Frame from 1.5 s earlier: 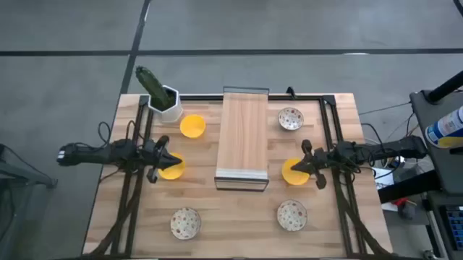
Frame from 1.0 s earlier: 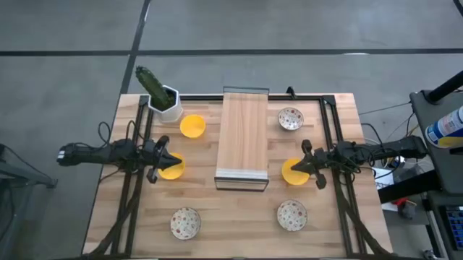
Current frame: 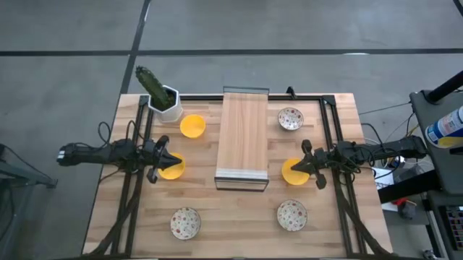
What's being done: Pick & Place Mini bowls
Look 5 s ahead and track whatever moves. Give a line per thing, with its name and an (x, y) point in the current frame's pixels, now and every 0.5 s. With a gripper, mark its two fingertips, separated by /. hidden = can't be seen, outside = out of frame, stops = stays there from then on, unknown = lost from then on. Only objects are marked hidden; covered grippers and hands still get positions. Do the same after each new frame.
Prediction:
yellow mini bowl: (295, 171) (295, 171) (295, 171) (295, 171) (295, 171) (295, 171) (295, 171) (294, 175) (289, 163) (268, 130) (251, 110)
robot's right gripper: (291, 169)/(291, 169) (294, 165)/(294, 165) (296, 152)/(296, 152) (292, 152)/(292, 152) (306, 161)/(307, 161) (304, 164)/(312, 164) (302, 171)/(309, 169) (303, 173)/(305, 172) (300, 166)/(300, 166) (277, 123)/(277, 123) (261, 105)/(261, 105)

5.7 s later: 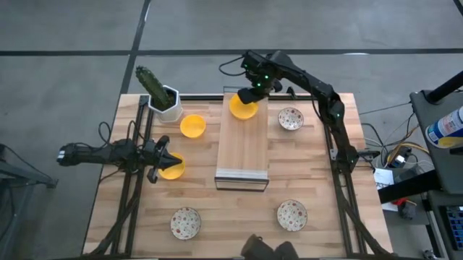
yellow mini bowl: (171, 166) (171, 166) (171, 166) (171, 166) (171, 166) (171, 166) (171, 166) (171, 163) (175, 156) (186, 145) (194, 143)
robot's left gripper: (182, 163)/(182, 163) (181, 163)/(181, 163) (181, 157)/(180, 157) (177, 154)/(180, 157) (178, 155)/(182, 161) (179, 163)/(183, 168) (182, 165)/(187, 169) (181, 168)/(184, 171) (178, 166)/(178, 166) (187, 151)/(187, 151) (180, 155)/(180, 155)
robot's right gripper: (253, 102)/(253, 102) (254, 99)/(259, 97) (253, 90)/(260, 87) (249, 97)/(256, 93) (246, 102)/(252, 98) (245, 104)/(251, 100) (245, 104)/(251, 100) (245, 104)/(251, 100) (244, 107)/(250, 103) (242, 116)/(246, 111) (229, 121)/(225, 117)

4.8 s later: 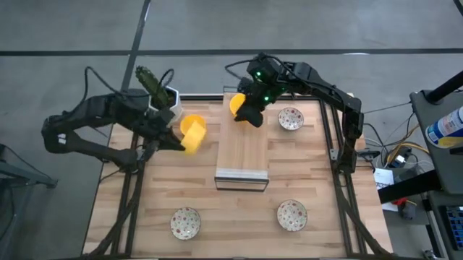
yellow mini bowl: (193, 137) (193, 147) (187, 142) (202, 139) (206, 138) (209, 135) (213, 130) (220, 125) (215, 114) (222, 105) (236, 98)
robot's left gripper: (185, 150)/(185, 150) (180, 153)/(180, 153) (160, 145)/(160, 145) (177, 146)/(177, 146) (182, 142)/(182, 142) (183, 140)/(183, 140) (195, 128)/(184, 131) (211, 120)/(203, 123) (206, 131)/(204, 132) (195, 137)/(196, 139) (194, 137)/(196, 139)
robot's right gripper: (234, 121)/(235, 116) (232, 120)/(224, 116) (235, 123)/(220, 119) (236, 132)/(219, 129) (239, 139)/(222, 134) (235, 139)/(235, 139) (234, 138)/(234, 138) (244, 134)/(244, 134) (231, 120)/(231, 120) (225, 104)/(225, 103) (246, 97)/(246, 97)

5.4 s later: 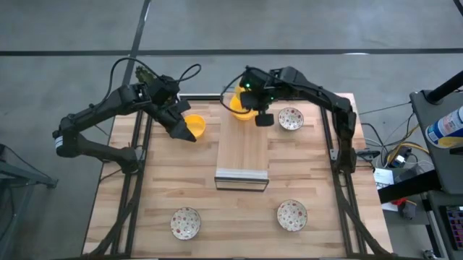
yellow mini bowl: (248, 92) (244, 101) (243, 103) hidden (243, 104) stops
yellow mini bowl: (192, 126) (192, 126) (192, 126) (192, 126) (192, 126) (192, 126) (192, 126) (192, 126) (192, 126) (189, 120) (195, 108)
robot's left gripper: (195, 137)/(196, 139) (194, 137)/(195, 140) (193, 137)/(194, 140) (192, 138)/(193, 142) (193, 138)/(193, 142) (191, 133)/(194, 138) (194, 133)/(197, 139) (195, 132)/(198, 138) (193, 135)/(195, 139) (193, 133)/(193, 133) (197, 113)/(197, 113)
robot's right gripper: (252, 105)/(252, 105) (255, 108)/(255, 108) (249, 112)/(249, 112) (248, 112)/(248, 111) (252, 115)/(252, 110) (251, 109)/(253, 105) (249, 115)/(251, 113) (247, 119)/(249, 116) (247, 118)/(249, 116) (249, 117)/(250, 115) (242, 112)/(243, 110)

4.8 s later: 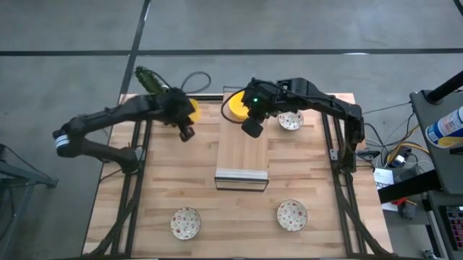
yellow mini bowl: (187, 111) (206, 104) (224, 97) (239, 93) (239, 99) (239, 101) (239, 103) stops
robot's left gripper: (194, 121)/(194, 121) (208, 109)/(208, 109) (228, 106)/(228, 106) (244, 106)/(244, 106) (241, 111)/(241, 111) (240, 110)/(241, 114) (246, 99)/(246, 105) (244, 108)/(244, 113) (246, 93)/(248, 99) (244, 102)/(245, 107) (240, 86)/(243, 91)
robot's right gripper: (248, 113)/(249, 111) (235, 112)/(236, 110) (248, 113)/(248, 110) (258, 121)/(258, 119) (262, 122)/(261, 120) (262, 122)/(261, 120) (261, 122)/(261, 120) (261, 122)/(261, 120) (262, 122)/(261, 120) (262, 122)/(261, 120) (266, 140)/(266, 138)

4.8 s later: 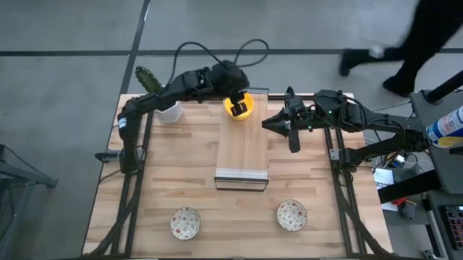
white patterned mini bowl: (292, 215) (292, 215) (292, 215) (292, 215) (292, 215) (291, 216) (290, 219) (289, 213) (287, 188) (267, 172) (246, 156)
robot's left gripper: (243, 85)/(245, 90) (236, 85)/(239, 90) (235, 87)/(238, 93) (236, 88)/(238, 94) (236, 88)/(238, 94) (235, 88)/(238, 93) (235, 88)/(238, 93) (232, 91)/(234, 96) (225, 97)/(227, 102) (222, 97)/(224, 103) (218, 100)/(220, 105)
robot's right gripper: (262, 126)/(262, 124) (289, 175)/(289, 173) (297, 196)/(298, 191) (295, 201)/(296, 196) (295, 204)/(296, 200) (294, 205)/(295, 201) (289, 212)/(289, 211) (290, 210)/(290, 210) (293, 170)/(293, 170) (264, 143)/(265, 143) (245, 141)/(245, 141)

